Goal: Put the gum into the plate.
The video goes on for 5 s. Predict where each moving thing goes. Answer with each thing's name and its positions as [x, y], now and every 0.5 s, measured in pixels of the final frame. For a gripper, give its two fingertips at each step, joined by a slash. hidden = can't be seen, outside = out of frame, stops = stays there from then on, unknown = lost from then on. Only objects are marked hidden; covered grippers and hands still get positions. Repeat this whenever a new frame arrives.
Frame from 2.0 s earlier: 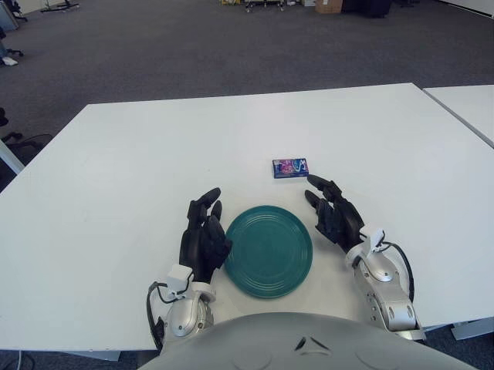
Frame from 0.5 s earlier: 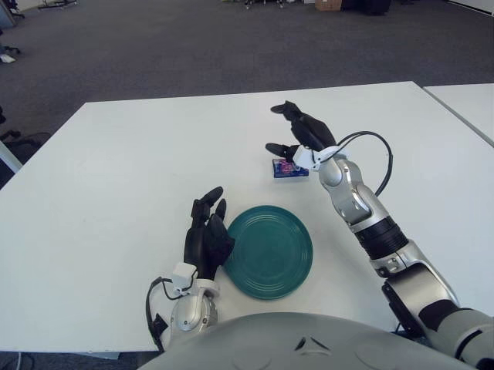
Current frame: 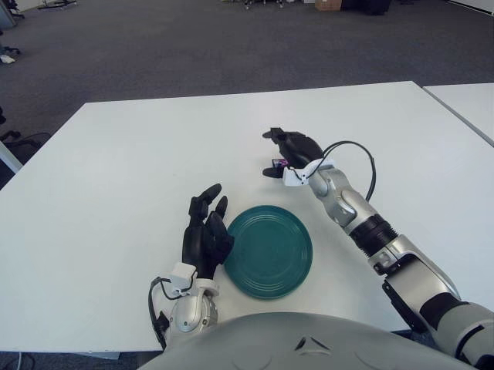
blue and pink gum pack: [290, 168] [291, 168] [294, 166] [299, 162] [300, 162] [300, 163] [299, 165] [294, 167] [290, 169] [289, 162] [282, 136]
left gripper: [214, 214]/[220, 186] [214, 214]/[219, 186] [214, 213]/[220, 185] [214, 211]/[221, 184] [214, 210]/[221, 183] [212, 209]/[219, 182] [210, 209]/[216, 181] [207, 210]/[213, 182] [201, 212]/[205, 184] [198, 212]/[202, 184] [197, 211]/[202, 183]
right gripper: [264, 173]/[264, 136] [273, 188]/[272, 157] [277, 187]/[276, 156] [282, 183]/[281, 156] [283, 181]/[282, 157] [282, 180]/[282, 158] [280, 180]/[282, 160] [275, 181]/[278, 162] [270, 181]/[274, 164] [269, 175]/[272, 158] [266, 152]/[264, 132]

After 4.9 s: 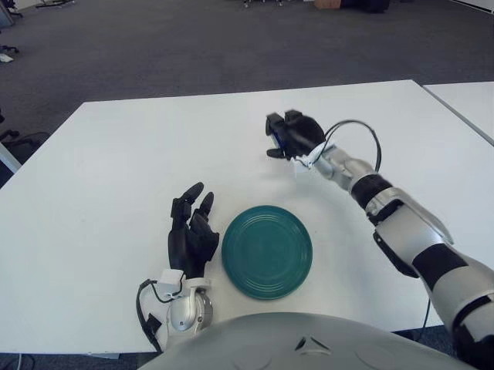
blue and pink gum pack: [286, 138] [269, 129] [269, 163] [275, 208] [276, 233] [276, 243] [275, 248] [272, 253] [268, 257] [265, 260] [265, 260]
left gripper: [197, 211]/[202, 183] [196, 210]/[201, 183] [192, 212]/[198, 185] [188, 213]/[194, 185] [191, 211]/[195, 183] [194, 210]/[197, 182] [194, 209]/[197, 181] [192, 210]/[196, 181] [188, 211]/[193, 182] stops
right gripper: [268, 153]/[268, 133] [256, 152]/[248, 127] [270, 195]/[246, 168] [281, 244]/[249, 216] [286, 270]/[247, 244] [289, 281]/[248, 257] [289, 288]/[247, 263] [289, 291]/[242, 262] [290, 293]/[233, 258] [291, 294]/[226, 254] [286, 275]/[228, 229]

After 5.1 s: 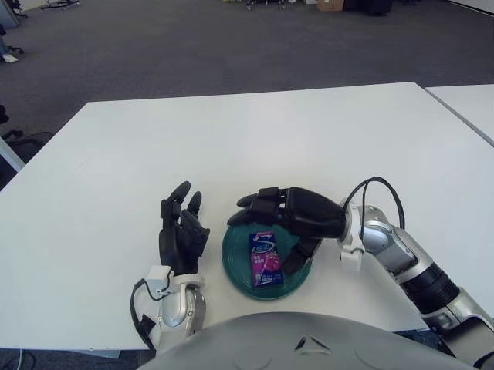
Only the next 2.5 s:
left gripper: [184, 212]/[189, 183] [194, 208]/[198, 180] [200, 223]/[203, 188] [201, 227]/[204, 193] [201, 233]/[205, 200] [209, 231]/[208, 200]
right gripper: [285, 271]/[229, 223] [279, 208]/[252, 172] [303, 188]/[286, 165] [322, 180]/[306, 166] [331, 177]/[312, 166] [323, 189]/[312, 166]

